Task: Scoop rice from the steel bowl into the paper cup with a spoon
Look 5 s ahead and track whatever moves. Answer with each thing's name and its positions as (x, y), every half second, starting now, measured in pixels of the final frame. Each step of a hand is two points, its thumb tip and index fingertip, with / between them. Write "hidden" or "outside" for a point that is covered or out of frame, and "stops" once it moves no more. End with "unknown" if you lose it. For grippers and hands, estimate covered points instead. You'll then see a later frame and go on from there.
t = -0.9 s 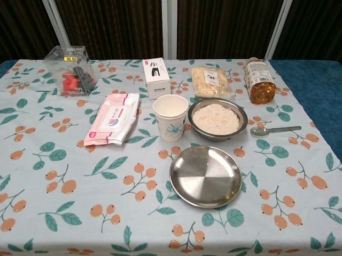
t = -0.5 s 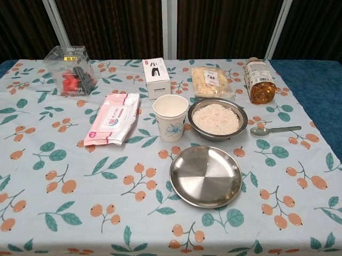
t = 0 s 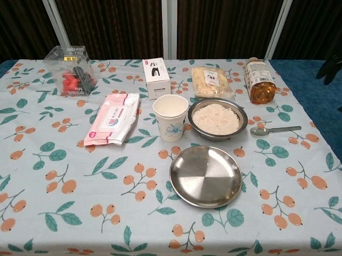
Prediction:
metal spoon: (274, 130) (274, 130) (274, 130) (274, 130) (273, 130) (273, 125) (259, 103) (243, 102) (230, 110) (225, 113) (231, 105)
right robot hand: (341, 97)/(325, 84) (290, 130)/(281, 116) (283, 131)/(277, 123) (283, 132)/(278, 125) (282, 133)/(276, 127) (284, 129)/(279, 124) (270, 104)/(263, 100) (256, 98)/(248, 97) (242, 105)/(234, 104) (235, 109)/(228, 107) (242, 103)/(235, 100)

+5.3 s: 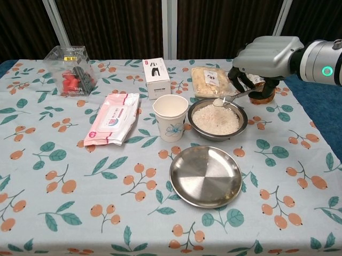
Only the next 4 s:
metal spoon: (236, 97) (211, 89) (187, 88) (178, 86) (174, 89) (180, 87) (192, 86) (217, 111) (215, 152)
right robot hand: (249, 95)/(242, 92) (223, 87)/(216, 85) (200, 80)/(192, 79) (190, 73)/(181, 72) (185, 76)/(176, 75) (192, 75)/(183, 74) (206, 81)/(198, 77) (230, 111)/(221, 106) (228, 153)/(220, 147)

